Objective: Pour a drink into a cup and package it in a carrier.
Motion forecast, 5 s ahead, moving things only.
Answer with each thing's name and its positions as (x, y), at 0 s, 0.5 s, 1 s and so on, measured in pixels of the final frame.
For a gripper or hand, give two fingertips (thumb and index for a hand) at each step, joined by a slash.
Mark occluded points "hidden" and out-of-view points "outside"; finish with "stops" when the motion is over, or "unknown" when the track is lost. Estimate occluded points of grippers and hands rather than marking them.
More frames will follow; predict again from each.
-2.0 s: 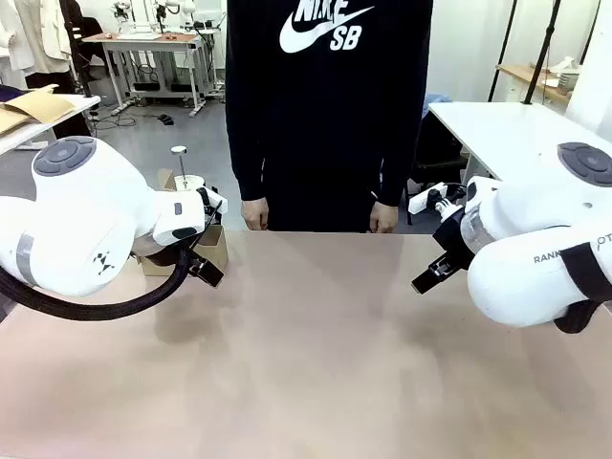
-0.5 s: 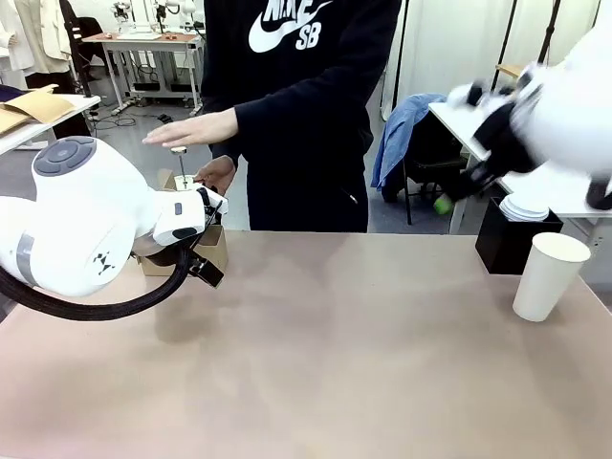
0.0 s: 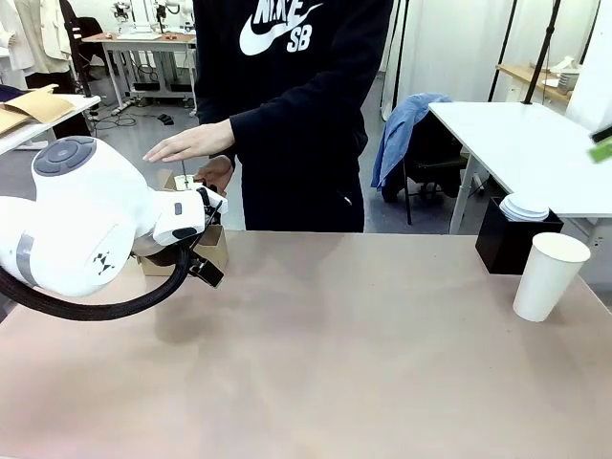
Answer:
glass French press: (194, 211) (194, 211) (194, 211) (194, 211) (194, 211) (194, 211) (195, 210) (197, 201) (205, 183) (227, 143) (247, 131)
tall white paper cup: (549, 276) (549, 276) (549, 276) (549, 276) (549, 276) (549, 276) (548, 276) (542, 273) (537, 271) (535, 267) (534, 261)
hand on the left: (195, 177)/(204, 187) (195, 177)/(204, 187) (194, 177)/(204, 187) (194, 177)/(204, 187) (195, 176)/(204, 187) (197, 176)/(204, 188) (200, 175)/(208, 187) (203, 168)/(209, 183) (208, 150)/(209, 166) (220, 103)/(210, 122) (238, 93)/(230, 113)
hand on the right: (168, 159)/(143, 159) (170, 162)/(147, 164) (170, 164)/(147, 166) (171, 167)/(148, 170) (175, 165)/(148, 173) (178, 148)/(149, 176) (181, 153)/(152, 180) (186, 146)/(159, 169) (199, 129)/(174, 148) (235, 94)/(214, 101) (257, 88)/(241, 85)
robot's right gripper: (599, 142)/(596, 155) outside outside outside (591, 256)/(594, 277) (580, 258)/(578, 277) (558, 265)/(557, 283) (534, 264)/(533, 281) (523, 261)/(521, 277) (518, 258)/(515, 273) (517, 258)/(515, 270)

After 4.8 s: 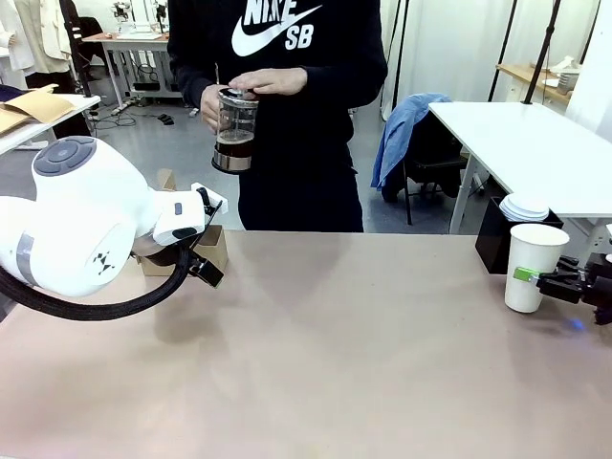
glass French press: (235, 130) (264, 133) (295, 130) (316, 131) (333, 135) (343, 142) (353, 149) (359, 153) (359, 155) (359, 159) (339, 154)
tall white paper cup: (534, 267) (535, 252) (441, 202) (409, 204) (390, 206) stops
hand on the left: (228, 92)/(219, 113) (252, 95)/(248, 114) (284, 92)/(280, 111) (304, 95)/(303, 112) (324, 99)/(324, 115) (344, 104)/(342, 121) (363, 110)/(361, 127) (378, 113)/(374, 130) (373, 114)/(370, 132) (358, 116)/(353, 136) (325, 117)/(321, 138)
hand on the right: (247, 91)/(229, 84) (273, 84)/(258, 87) (311, 85)/(296, 83) (332, 86)/(329, 93) (349, 92)/(356, 104) (362, 103)/(374, 119) (374, 115)/(392, 133) (382, 121)/(404, 142) (380, 122)/(402, 140) (366, 116)/(388, 122) (332, 103)/(347, 108)
robot's right gripper: (517, 258)/(514, 271) (517, 238)/(511, 250) (429, 193)/(414, 204) (381, 191)/(366, 199) (384, 202)/(372, 212) stops

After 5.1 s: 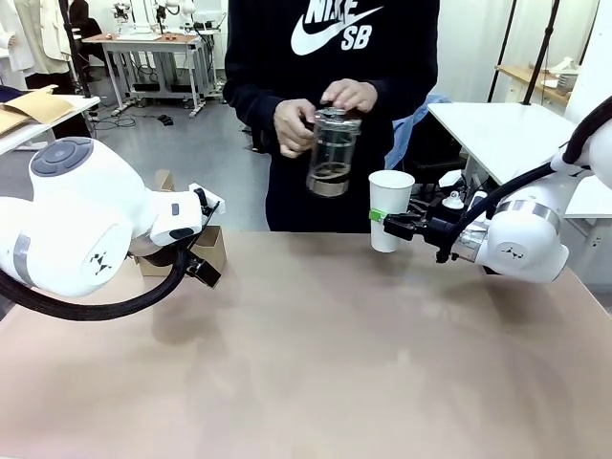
glass French press: (333, 152) (226, 188) (196, 211) stops
white plastic lid: hidden hidden hidden hidden hidden hidden hidden hidden (495, 165) (402, 156) (396, 167)
hand on the left: (316, 117)/(313, 138) (224, 150)/(214, 166) (208, 175)/(209, 186) (207, 174)/(208, 186) (235, 228)/(227, 234) (252, 229)/(245, 236) (272, 229)/(265, 236) (292, 229)/(285, 236) (315, 225)/(311, 233) (345, 210)/(351, 220) (359, 206)/(365, 231)
hand on the right: (323, 100)/(336, 107) (240, 156)/(212, 151) (206, 178)/(182, 173) (210, 172)/(190, 165) (367, 206)/(373, 212) (431, 190)/(445, 196) (456, 183)/(478, 184) (480, 175)/(511, 172) (478, 165)/(510, 161) (386, 149)/(399, 157) (372, 161)/(385, 172)

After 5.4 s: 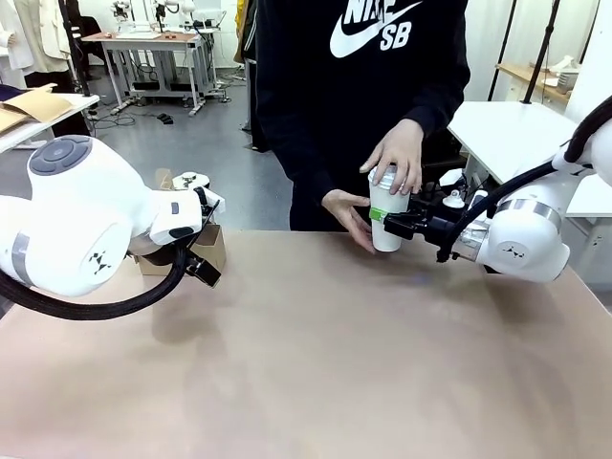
glass French press: (196, 211) (196, 211) (196, 211) (196, 211) (196, 211) (218, 206) (309, 183) (410, 158) hidden hidden hidden
tall white paper cup: (389, 210) (390, 212) (391, 213) (390, 211) (390, 211) (391, 203) (400, 166) (413, 123) (422, 117) (428, 113) (428, 113)
white plastic lid: (391, 176) (393, 180) (394, 182) (393, 180) (393, 180) (394, 170) (404, 125) (417, 73) (426, 64) (434, 56) (434, 56)
hand on the left: (370, 202)/(376, 239) (372, 202)/(376, 240) (361, 202)/(365, 236) (297, 202)/(305, 218) (224, 187)/(231, 201) (222, 172)/(225, 187) (306, 156)/(305, 173) (392, 134)/(390, 150) outside outside outside
hand on the right: (361, 170)/(374, 184) (364, 177)/(375, 189) (376, 184)/(386, 194) (413, 189)/(421, 198) outside outside outside outside outside outside outside
robot's right gripper: (385, 202)/(371, 211) (385, 204)/(372, 214) (385, 204)/(372, 213) (385, 203)/(372, 212) (385, 203)/(372, 212) (385, 200)/(372, 209) (388, 156)/(377, 164) (404, 107)/(397, 113) (414, 103)/(409, 109) stops

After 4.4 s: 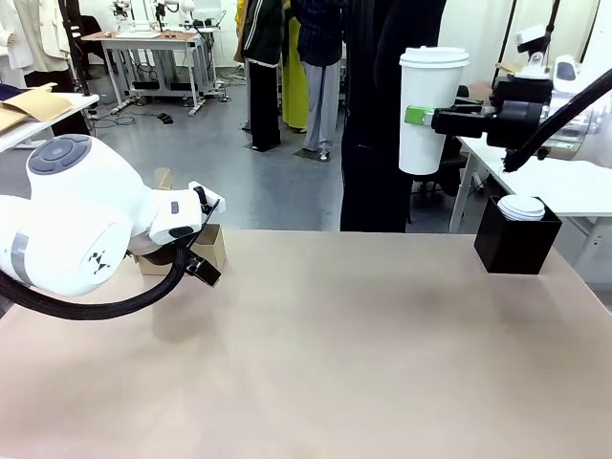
brown cardboard cup carrier: (180, 240) (180, 240) (180, 240) (180, 240) (180, 240) (180, 240) (180, 240) (181, 240) (182, 241) (190, 237) (219, 258)
white lidded paper cup: hidden hidden (151, 228) (151, 228) (151, 228) (151, 228) (151, 228) (153, 227) (155, 225) (161, 221) (186, 240)
robot's left gripper: (217, 283)/(186, 262) (217, 283)/(186, 262) (197, 239)/(160, 222) (178, 166)/(135, 157) (183, 172)/(141, 168) (193, 185)/(175, 184) (178, 192)/(173, 192) (176, 193)/(174, 193) (176, 193)/(175, 193) (179, 184)/(177, 184) (210, 190)/(208, 190)

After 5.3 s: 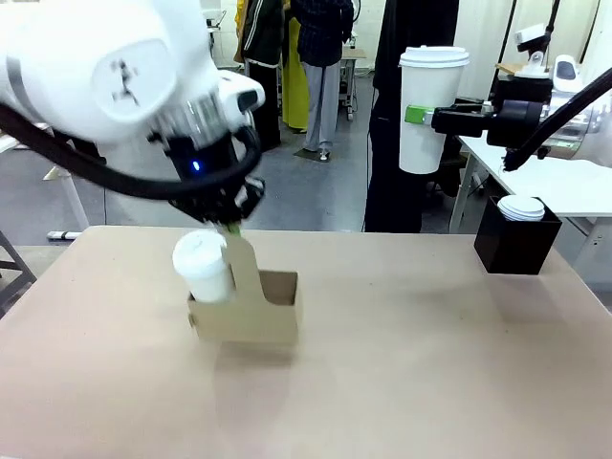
tall white paper cup: (428, 113) (428, 113) (428, 113) (420, 131) (400, 177) (372, 218) (364, 225) (341, 235) (317, 256) (308, 279) (305, 289)
white plastic lid: (434, 56) (434, 56) (434, 56) (426, 77) (404, 128) (373, 176) (365, 184) (343, 193) (319, 213) (309, 236) (305, 246)
brown cardboard cup carrier: (246, 300) (264, 326) (270, 336) stops
white lidded paper cup: (209, 278) (233, 303) (241, 313) stops
hand on the left: outside (396, 152)/(391, 158) (368, 154)/(363, 161) (324, 158)/(319, 165) (302, 157)/(298, 163) (289, 164)/(285, 170) (282, 182)/(277, 187) (271, 201)/(267, 207) (280, 212)/(275, 221) (281, 222)/(274, 232) (267, 229)/(260, 236)
hand on the right: outside outside outside outside outside (375, 175)/(382, 183) (384, 186)/(392, 193) (371, 183)/(379, 190) outside (394, 221)/(402, 228) (382, 224)/(391, 230)
robot's left gripper: (240, 241)/(238, 241) (276, 279)/(274, 279) (276, 277)/(275, 277) (284, 270)/(265, 270) (265, 222)/(219, 219) (168, 200)/(138, 188) (166, 203)/(138, 190) (142, 219)/(118, 208) (120, 250)/(112, 234) (117, 255)/(111, 237) (118, 255)/(112, 237)
robot's right gripper: (412, 105)/(406, 111) (412, 104)/(406, 111) (412, 104)/(406, 111) (412, 105)/(406, 111) (385, 162)/(387, 170) (342, 218)/(350, 233) (345, 217)/(353, 233) (317, 223)/(330, 243) (290, 246)/(309, 266) (280, 271)/(302, 291) (277, 284)/(297, 304)

